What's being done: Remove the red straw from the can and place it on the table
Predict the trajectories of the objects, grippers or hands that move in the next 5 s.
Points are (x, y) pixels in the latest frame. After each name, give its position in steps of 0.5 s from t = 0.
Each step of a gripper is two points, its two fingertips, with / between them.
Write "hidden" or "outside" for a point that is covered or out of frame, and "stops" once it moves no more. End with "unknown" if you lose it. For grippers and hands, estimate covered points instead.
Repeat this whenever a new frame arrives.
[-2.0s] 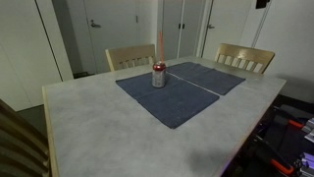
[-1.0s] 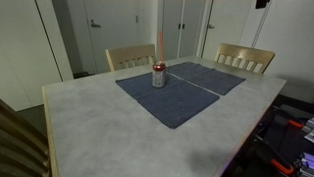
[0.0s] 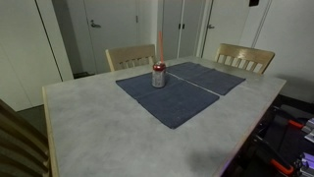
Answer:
gripper: outside/(253, 4) outside/(230, 1) (208, 1)/(209, 6) (208, 3)/(211, 9) (201, 4)/(204, 11) (187, 13)/(190, 20) (173, 17)/(176, 23) (169, 20)/(170, 25) (167, 19)/(164, 19) (165, 25)/(160, 22) (164, 31)/(158, 26)

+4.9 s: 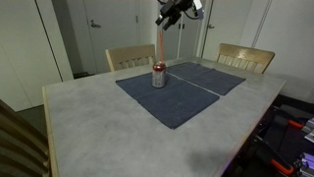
red straw: (161, 54) (161, 54) (161, 54) (161, 54) (161, 54) (160, 55) (160, 54) (159, 53) (159, 51) (159, 48) (160, 42)
gripper: (164, 30)/(158, 25) (164, 33)/(158, 29) (162, 36)/(156, 32) (159, 39)/(153, 34) (156, 40)/(153, 37) (155, 39)/(154, 39) (154, 39)/(154, 38) (154, 37)/(153, 37) (153, 35)/(152, 35) (153, 33)/(153, 33) (155, 24)/(154, 23)

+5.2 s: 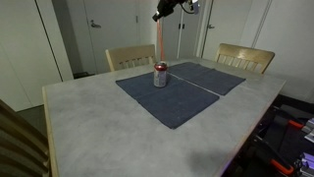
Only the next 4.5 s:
red straw: (161, 38) (164, 36) (172, 40) (176, 51) (178, 56) (175, 57) (173, 55) (174, 53) (166, 92) (165, 96)
gripper: (155, 21)/(155, 21) (157, 18)/(157, 17) (161, 26)/(160, 25) (162, 40)/(162, 39) (162, 49)/(162, 49) (157, 52)/(157, 51) (154, 50)/(154, 50) (156, 49)/(156, 49) (154, 49)/(154, 46) (147, 38)/(148, 32)

